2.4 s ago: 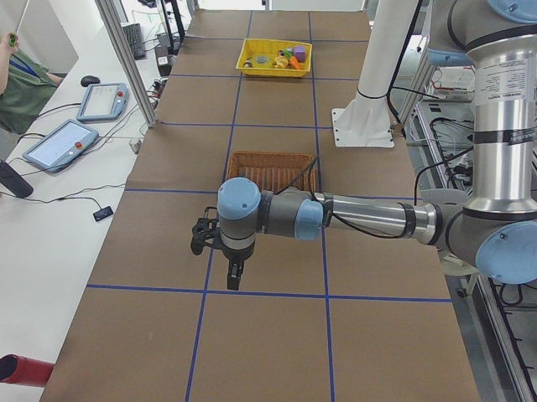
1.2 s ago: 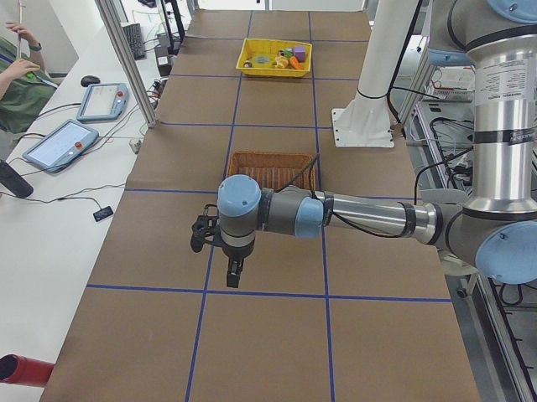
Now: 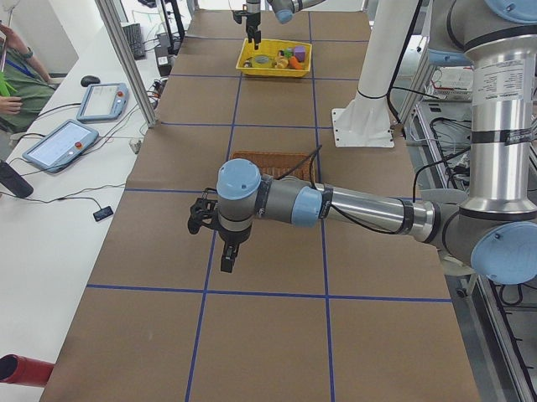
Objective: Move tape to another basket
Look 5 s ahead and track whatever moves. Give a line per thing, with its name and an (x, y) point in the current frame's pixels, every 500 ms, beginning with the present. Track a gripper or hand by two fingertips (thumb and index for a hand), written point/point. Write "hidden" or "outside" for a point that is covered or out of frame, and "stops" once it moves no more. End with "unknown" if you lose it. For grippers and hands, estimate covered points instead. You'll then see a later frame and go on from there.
yellow tape roll: (262, 62) (262, 62) (262, 61) (261, 58) (261, 54) (256, 49) (243, 42) (255, 43) (268, 44) (278, 45) (286, 47)
hand on the left: (17, 97)/(23, 102) (20, 113)/(26, 118) (22, 124)/(28, 129) stops
hand on the right: (5, 33)/(1, 27) (11, 31)/(9, 23) (16, 29)/(14, 21) (16, 29)/(15, 20) stops
robot's left gripper: (228, 268)/(237, 239) (229, 268)/(237, 239) (229, 267)/(237, 239) (230, 267)/(238, 238) (230, 267)/(238, 238) (224, 260)/(234, 232) (214, 238)/(222, 210) (215, 194)/(215, 165) (232, 141)/(230, 112) (248, 103)/(247, 75) (262, 73)/(260, 47)
robot's right gripper: (256, 52)/(250, 45) (261, 56)/(256, 49) (263, 62)/(259, 55) (263, 63)/(260, 59) (261, 58)/(260, 57) (252, 46)/(251, 45) (241, 43)/(241, 43) (250, 51)/(250, 53) (266, 52)/(266, 55) (279, 55)/(279, 58) (285, 56)/(284, 60)

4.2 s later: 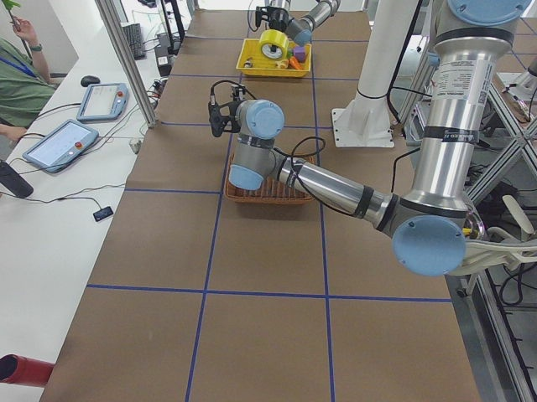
yellow tape roll: (273, 44) (281, 46) (289, 47) (294, 50) (297, 52) (296, 54) (295, 55) (295, 56) (296, 57) (299, 60) (282, 79)
robot's left gripper: (238, 127)/(234, 98) (252, 90)/(251, 63) (266, 70)/(264, 44) (277, 65)/(275, 41) (286, 64)/(283, 40) (292, 62)/(289, 38) (297, 59)/(294, 37) (299, 52)/(297, 40) (299, 51)/(297, 41) (299, 49)/(298, 44) (299, 51)/(298, 46)
robot's right gripper: (271, 53)/(271, 56) (281, 55)/(281, 59) (287, 57)/(286, 61) (292, 60)/(291, 65) (293, 63)/(293, 67) (291, 65)/(291, 69) (291, 66)/(291, 70) (291, 66)/(291, 70) (291, 66)/(291, 70) (291, 61)/(290, 73) (284, 58)/(282, 74)

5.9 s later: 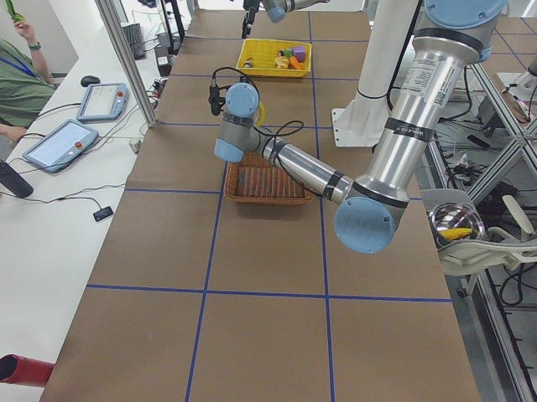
yellow tape roll: (252, 112) (242, 128) (232, 144) (226, 158) (246, 161) (260, 166) (261, 173) (261, 180) stops
hand on the left: (22, 128)/(27, 133) (22, 128)/(27, 133) (22, 128)/(27, 133) (22, 128)/(27, 133) (22, 128)/(27, 133) (28, 118)/(34, 123) (44, 88)/(51, 91) (60, 61)/(67, 61) (73, 63)/(79, 64) (81, 64)/(87, 66) (81, 64)/(87, 67)
hand on the right: (18, 27)/(14, 20) (17, 27)/(14, 20) (17, 26)/(14, 20) (17, 26)/(14, 20) (18, 27)/(16, 20) (22, 30)/(22, 24) (42, 44)/(45, 42) (62, 58)/(68, 60) outside outside outside
robot's left gripper: (247, 103)/(246, 96) (234, 124)/(235, 118) (225, 144)/(227, 139) (229, 150)/(230, 145) (252, 155)/(253, 151) (263, 162)/(265, 159) (264, 170)/(265, 166) (261, 166)/(266, 152) (247, 178)/(254, 162) (234, 225)/(243, 203) (235, 259)/(240, 233)
robot's right gripper: (245, 36)/(242, 40) (233, 32)/(228, 28) (234, 18)/(226, 9) (244, 8)/outside (252, 9)/(247, 1) (255, 10)/(250, 2) (256, 12)/(251, 5) (256, 12)/(252, 5) (259, 13)/(255, 6) (261, 11)/(258, 5) (264, 12)/(261, 6)

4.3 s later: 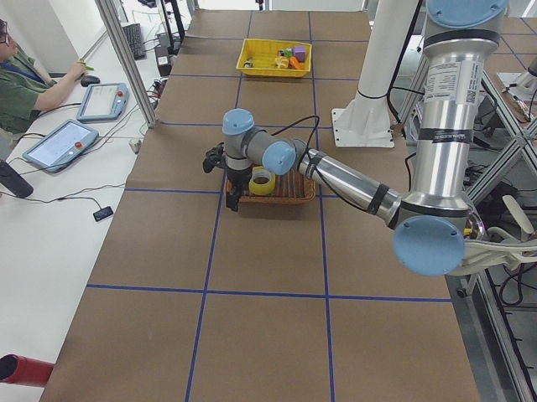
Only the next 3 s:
robot's left gripper: (235, 209)/(245, 190) (235, 249)/(241, 223) (240, 276)/(243, 248) (252, 292)/(252, 263) stops

